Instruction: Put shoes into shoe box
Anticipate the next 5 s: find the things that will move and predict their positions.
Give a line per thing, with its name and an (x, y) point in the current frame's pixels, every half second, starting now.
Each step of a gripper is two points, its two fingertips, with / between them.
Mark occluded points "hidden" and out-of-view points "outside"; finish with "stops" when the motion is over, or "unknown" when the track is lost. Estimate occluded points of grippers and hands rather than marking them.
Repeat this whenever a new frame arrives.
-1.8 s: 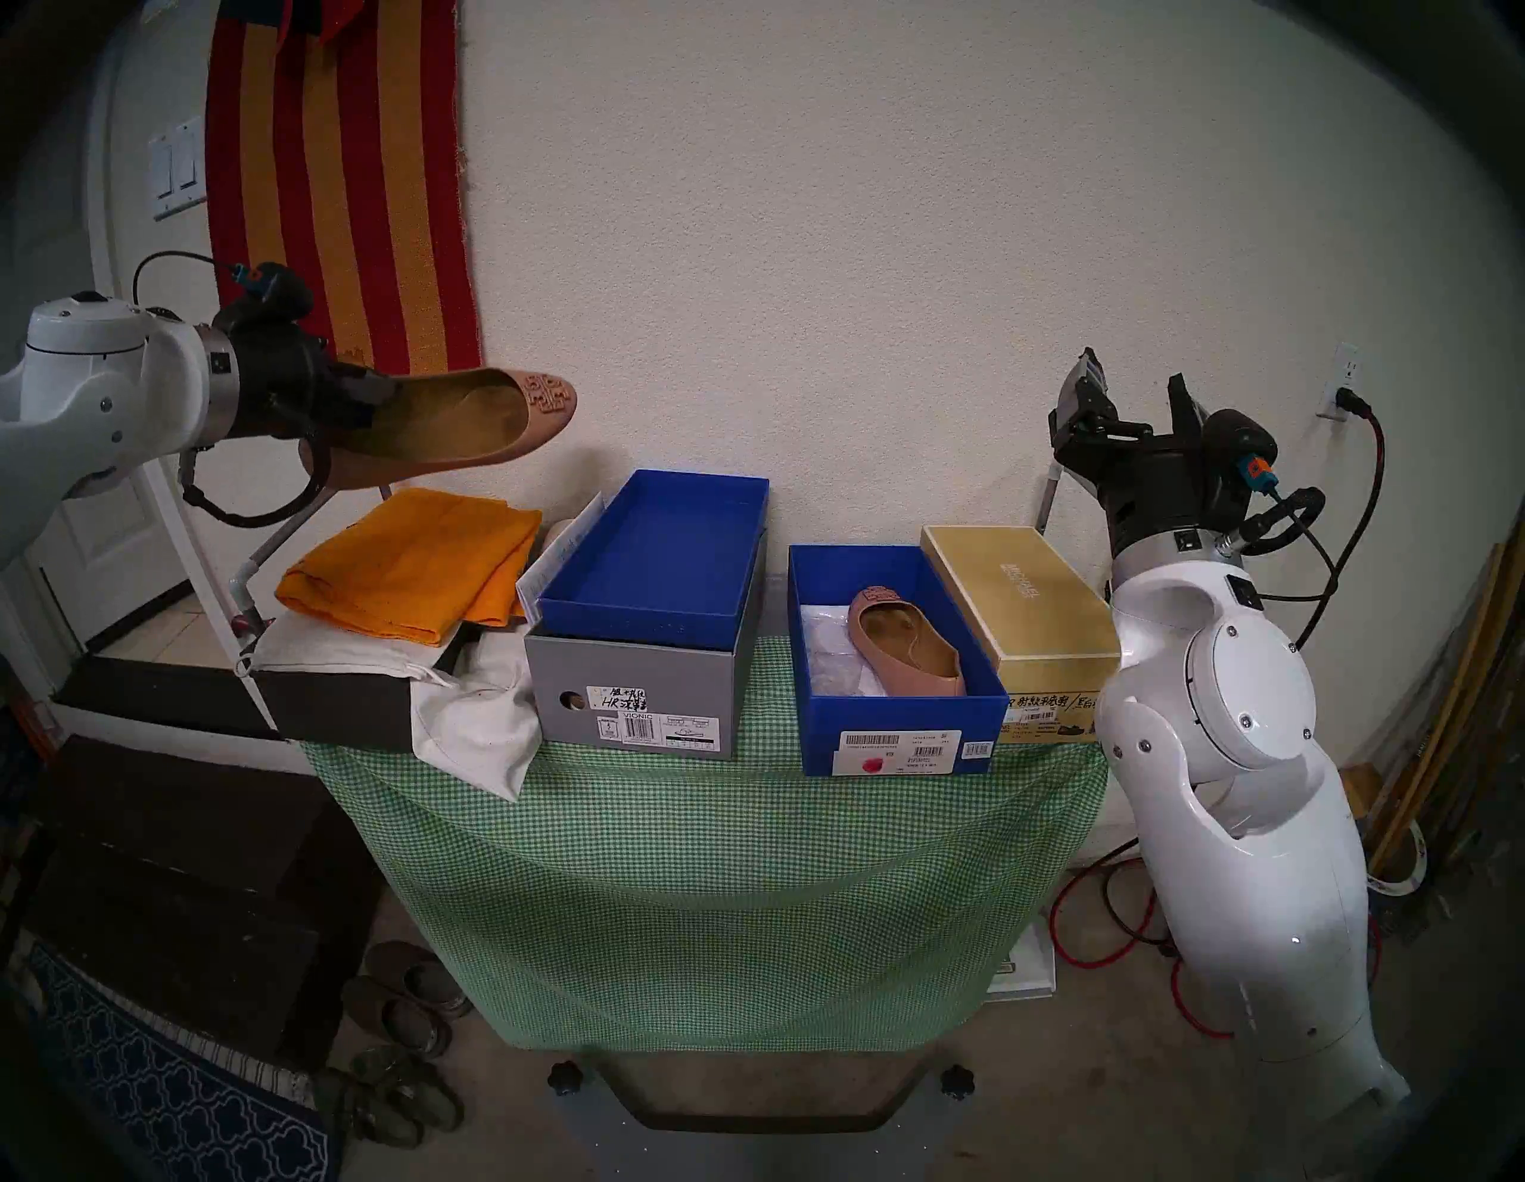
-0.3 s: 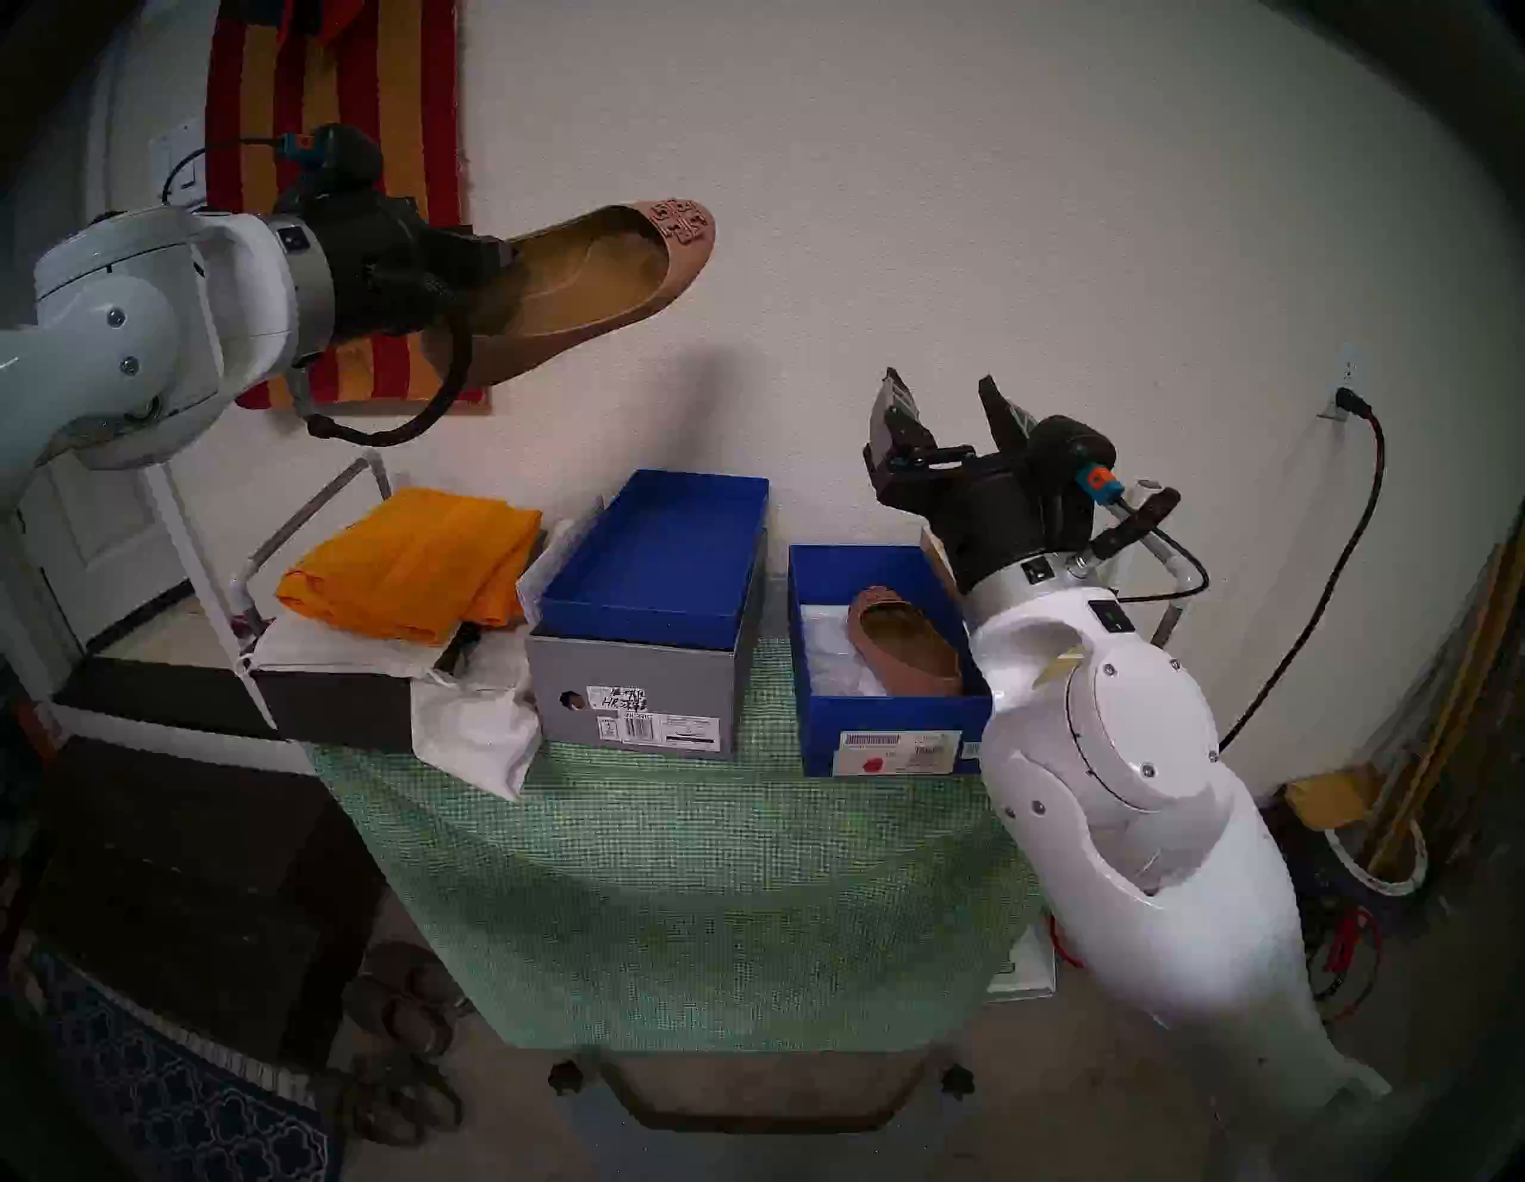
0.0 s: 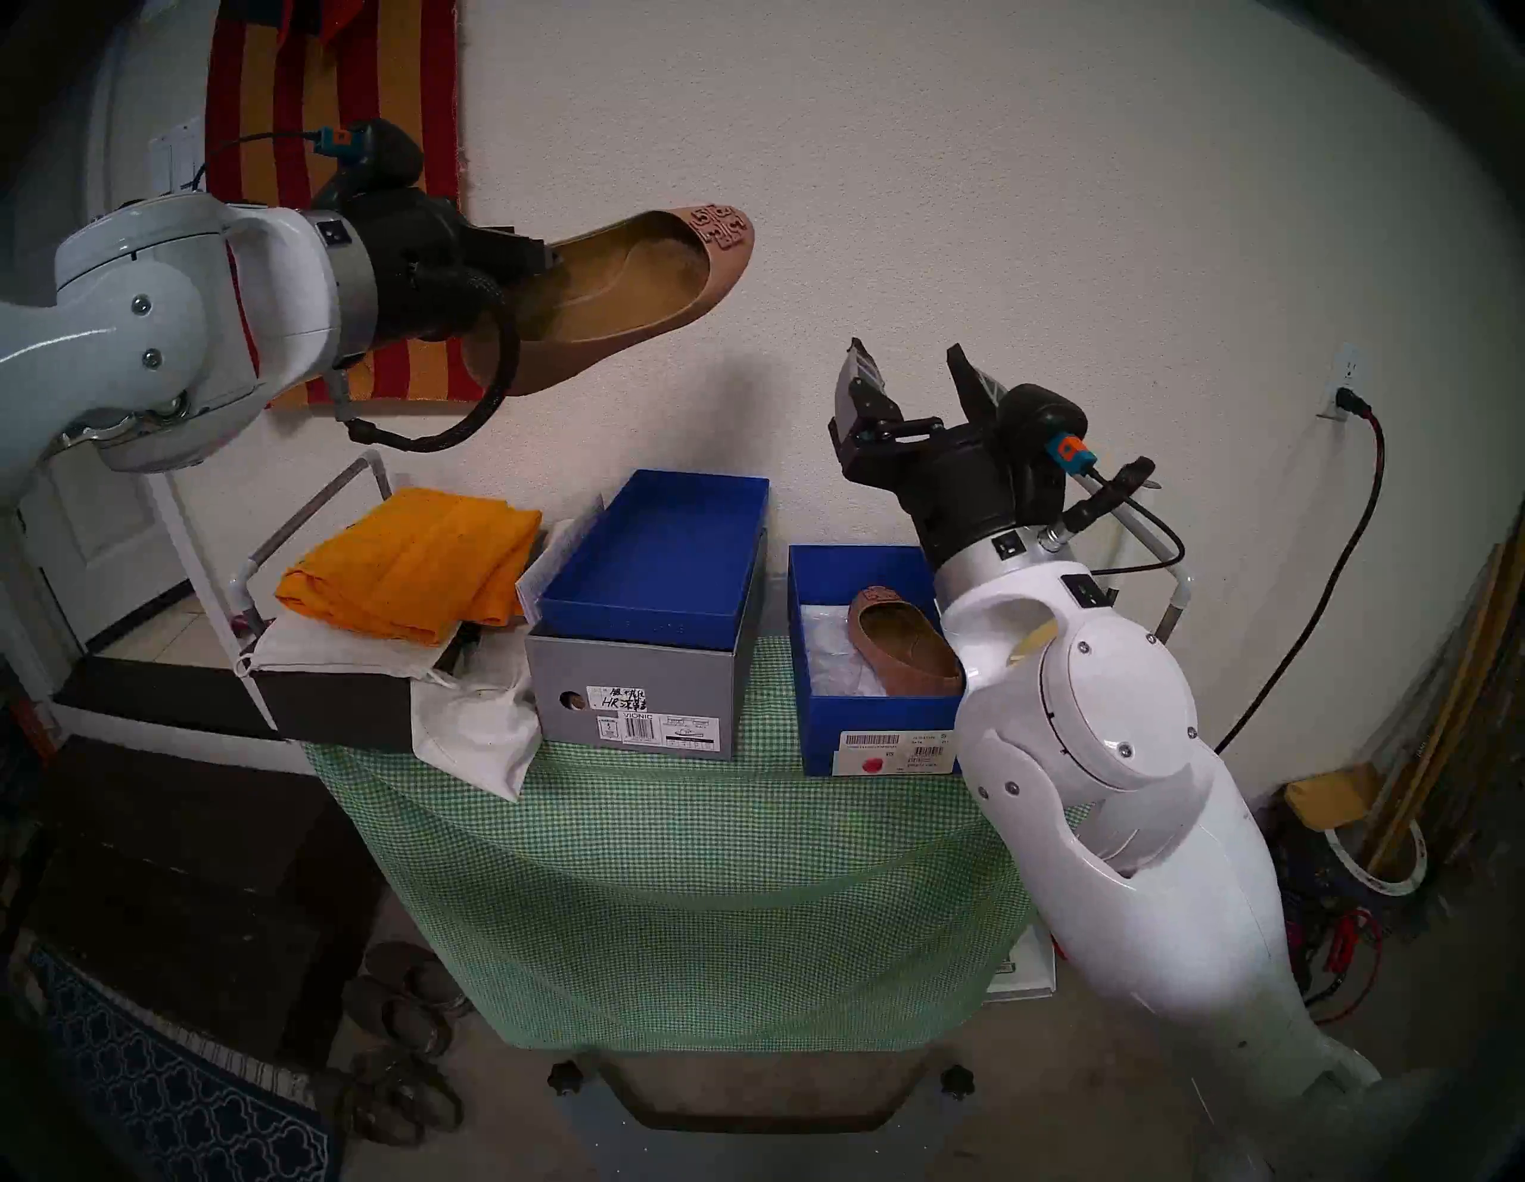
pink flat shoe: (610, 295) (677, 281) (741, 269) (793, 286) (808, 257) (798, 243) (838, 273) (877, 304) (928, 369) (937, 481) (898, 568)
robot's left gripper: (550, 255)/(554, 254) (617, 238)/(622, 237) (685, 231)/(689, 229) (754, 247)/(758, 245) (779, 180)/(784, 179) (764, 166)/(770, 164) (844, 222)/(977, 202) (735, 152)/(857, 107) (657, 153)/(775, 105) (643, 136)/(761, 87) (643, 128)/(762, 78)
robot's right gripper: (945, 357)/(852, 344) (885, 339)/(790, 328) (931, 277)/(837, 254) (951, 259)/(864, 228) (959, 246)/(875, 213) (919, 225)/(901, 218) (937, 222)/(934, 221) (934, 193)/(931, 193) (970, 270)/(967, 271) (953, 396)/(951, 396) (901, 487)/(898, 488)

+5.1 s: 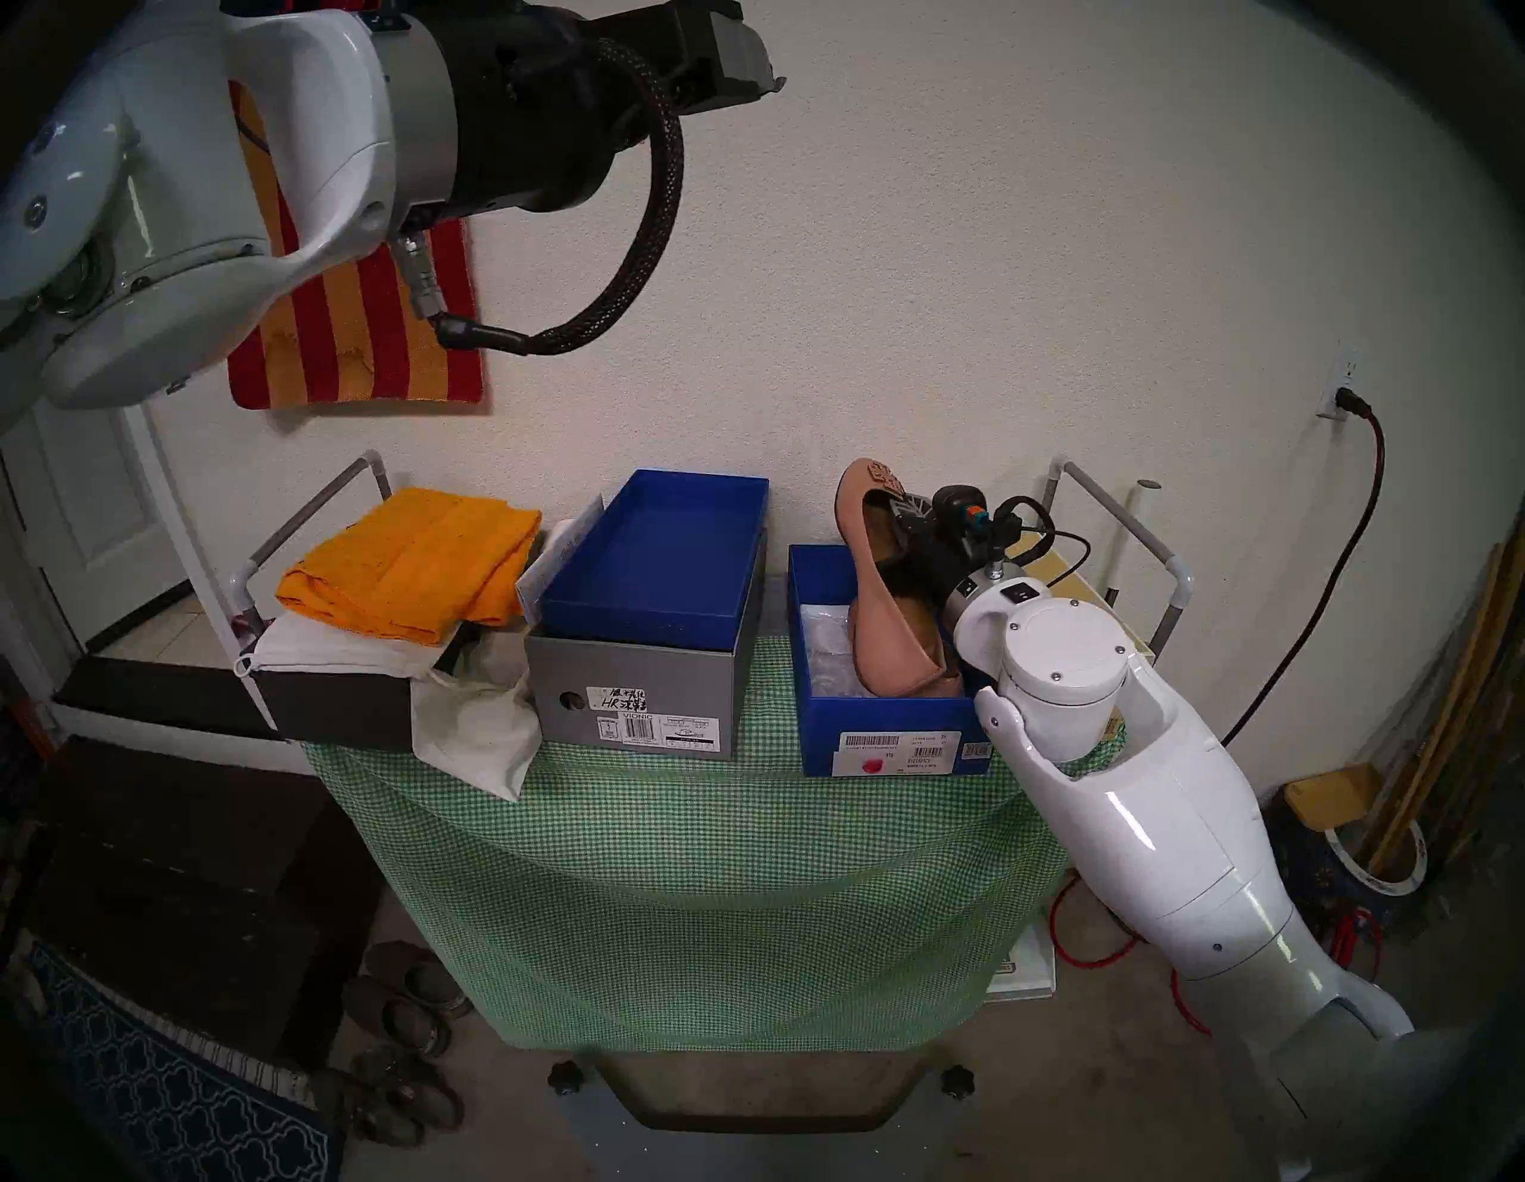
pink flat shoe: (889, 584) (869, 590) (871, 598) (862, 597) (855, 596) (872, 608) (860, 622) (849, 635) (843, 640) stops
robot's right gripper: (896, 495)/(893, 496) (873, 505)/(870, 507) (875, 523)/(873, 524) (857, 526)/(855, 527) (849, 521)/(847, 522) (870, 533)/(868, 535) (857, 573)/(855, 575) (838, 576)/(836, 578) (857, 528)/(810, 575) (898, 405)/(838, 448) (1016, 270)/(930, 291)

